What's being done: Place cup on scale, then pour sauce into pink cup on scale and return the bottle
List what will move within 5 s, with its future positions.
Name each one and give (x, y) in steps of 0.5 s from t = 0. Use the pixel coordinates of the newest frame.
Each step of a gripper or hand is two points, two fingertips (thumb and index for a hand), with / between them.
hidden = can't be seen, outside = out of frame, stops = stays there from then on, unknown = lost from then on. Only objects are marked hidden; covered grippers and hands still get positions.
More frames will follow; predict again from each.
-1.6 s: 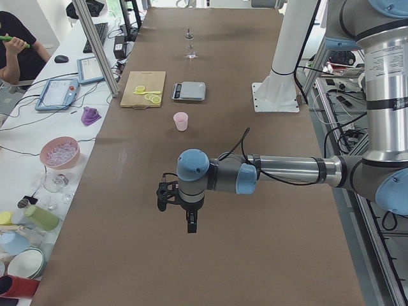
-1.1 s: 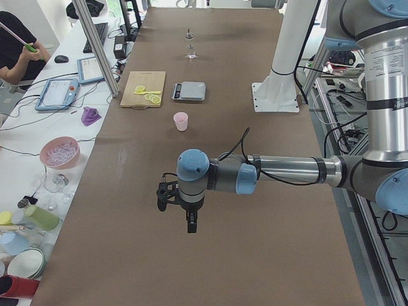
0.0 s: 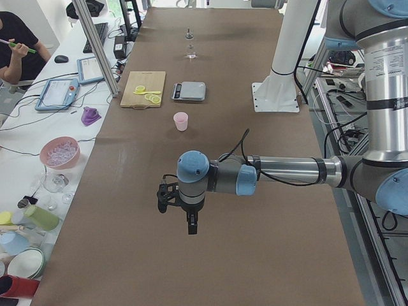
human hand on the right: (14, 40)/(10, 41) (15, 38)/(10, 39) (16, 37)/(11, 38) (20, 39)/(15, 41) (23, 41)/(18, 43) (22, 40)/(17, 42) (21, 41)/(17, 43) (21, 42)/(16, 44) (21, 42)/(17, 44) (22, 42)/(17, 44) (17, 42)/(12, 45)
robot's left gripper: (192, 230)/(192, 206) (192, 230)/(192, 206) (189, 227)/(190, 204) (182, 222)/(183, 199) (180, 220)/(181, 197) (180, 220)/(181, 197) (175, 211)/(177, 189) (164, 185)/(164, 165) (166, 154)/(162, 137) (173, 140)/(169, 126) (179, 129)/(174, 116)

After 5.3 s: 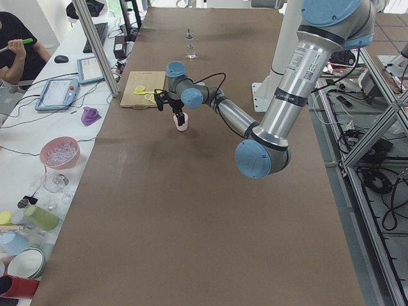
pink cup: (181, 121) (181, 121) (181, 121) (182, 121) (182, 120) (182, 118) (182, 116) (182, 111) (178, 94) (178, 83) (185, 82)
green-handled reacher stick: (9, 48) (11, 45) (14, 43) (11, 45) (8, 48) (8, 47) (12, 45) (14, 42) (15, 36) (15, 34) (14, 41)
human hand on the left: (17, 41)/(22, 41) (22, 43)/(27, 44) (27, 44)/(32, 47) (22, 43)/(27, 45) (16, 41)/(20, 42) (18, 42)/(22, 43) (24, 44)/(29, 46) (30, 46)/(35, 50) (32, 49)/(38, 52) (33, 49)/(39, 53) (30, 46)/(35, 49)
human hand on the right: (14, 42)/(10, 45) (18, 41)/(13, 44) (22, 41)/(17, 43) (18, 41)/(13, 44) (13, 41)/(8, 45) (14, 42)/(10, 45) (19, 42)/(15, 44) (24, 42)/(20, 44) (28, 45)/(24, 47) (29, 45)/(25, 48) (25, 43)/(20, 45)
robot's left gripper: (181, 126)/(176, 113) (184, 128)/(179, 116) (184, 131)/(179, 120) (185, 129)/(182, 120) (187, 125)/(186, 121) (187, 126)/(186, 124) (186, 120)/(186, 120) (185, 107)/(185, 107) (181, 89)/(181, 88) (185, 83)/(185, 83) (194, 82)/(194, 82)

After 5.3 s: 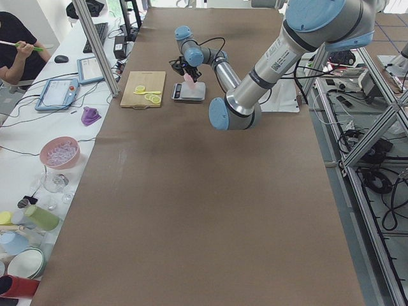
robot's left gripper: (196, 83)/(196, 82) (197, 84)/(197, 83) (198, 86)/(195, 83) (199, 87)/(191, 80) (203, 86)/(194, 78) (200, 81)/(191, 71) (188, 93)/(182, 81) (187, 97)/(181, 85) (187, 99)/(181, 87) stops
robot's right gripper: (206, 3)/outside (206, 3)/outside (206, 3)/outside (206, 3)/outside (206, 2)/outside (205, 2)/outside (200, 1)/outside (200, 2)/outside (202, 10)/(202, 5) (205, 18)/(206, 13) (208, 26)/(209, 20)

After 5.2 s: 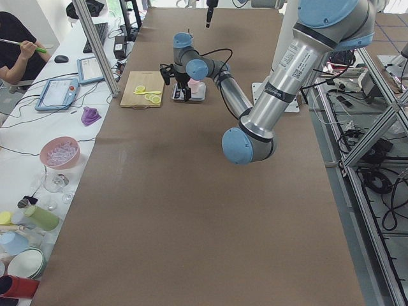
robot's right gripper: (208, 28)/(209, 22) (207, 30)/(209, 24) (206, 29)/(207, 22) (207, 30)/(208, 24) (208, 35)/(207, 29) (208, 38)/(206, 31) (207, 39)/(205, 34) (204, 40)/(201, 34) (205, 42)/(202, 34) (204, 44)/(202, 37) (203, 49)/(200, 41)

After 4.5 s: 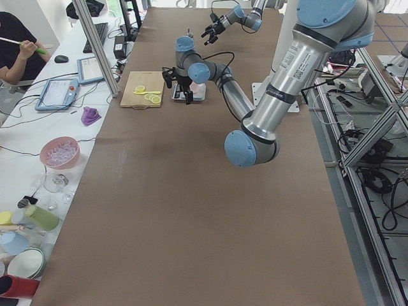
clear glass sauce bottle: (190, 46) (190, 46) (190, 46) (190, 46) (190, 46) (190, 46) (190, 46) (190, 45) (189, 42) (188, 38) (187, 35)
green-handled reacher stick: (16, 42) (16, 42) (15, 42) (16, 40) (17, 38) (13, 39) (8, 41) (7, 45) (27, 56) (47, 67) (41, 62)
human hand on the left: (31, 43)/(36, 47) (31, 44)/(36, 47) (32, 45)/(37, 48) (33, 47)/(38, 51) (35, 51)/(40, 54) (29, 50)/(34, 55) (19, 49)/(24, 54) (11, 48)/(17, 54) (14, 54)/(20, 58) (17, 60)/(24, 62) (18, 56)/(24, 57)
human hand on the right: (26, 40)/(21, 43) (27, 41)/(21, 43) (27, 41)/(22, 43) (29, 43)/(24, 45) (32, 46)/(28, 47) (27, 46)/(23, 47) (18, 44)/(14, 46) (12, 45)/(8, 47) (16, 56)/(11, 57) (20, 66)/(14, 68) (19, 60)/(13, 62)
robot's right gripper: (205, 44)/(202, 37) (203, 49)/(200, 41) (200, 49)/(197, 41) (197, 49)/(195, 41) (196, 49)/(193, 42) (193, 51)/(190, 44) (191, 51)/(189, 44) (190, 51)/(188, 44) (188, 49)/(187, 44) (186, 46)/(184, 41) (184, 42)/(182, 37)

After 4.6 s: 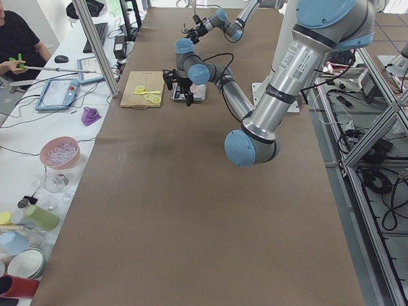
clear glass sauce bottle: (188, 38) (187, 35) (186, 32) (186, 29) (190, 31) (190, 31) (189, 32) (190, 37) (190, 39) (190, 42) (189, 44)
green-handled reacher stick: (52, 69) (37, 59) (22, 49) (8, 40) stops
human hand on the left: (18, 62)/(25, 62) (18, 54)/(24, 55) (17, 46)/(23, 48) (17, 38)/(22, 40) stops
human hand on the right: (21, 69)/(15, 70) (18, 58)/(13, 59) (15, 46)/(10, 48) (12, 35)/(8, 37) stops
robot's right gripper: (186, 45)/(184, 40) (184, 41)/(182, 36) (182, 38)/(181, 32) (184, 41)/(183, 33) (190, 44)/(187, 36) (188, 45)/(186, 37) (189, 48)/(186, 39) (191, 52)/(187, 44) stops

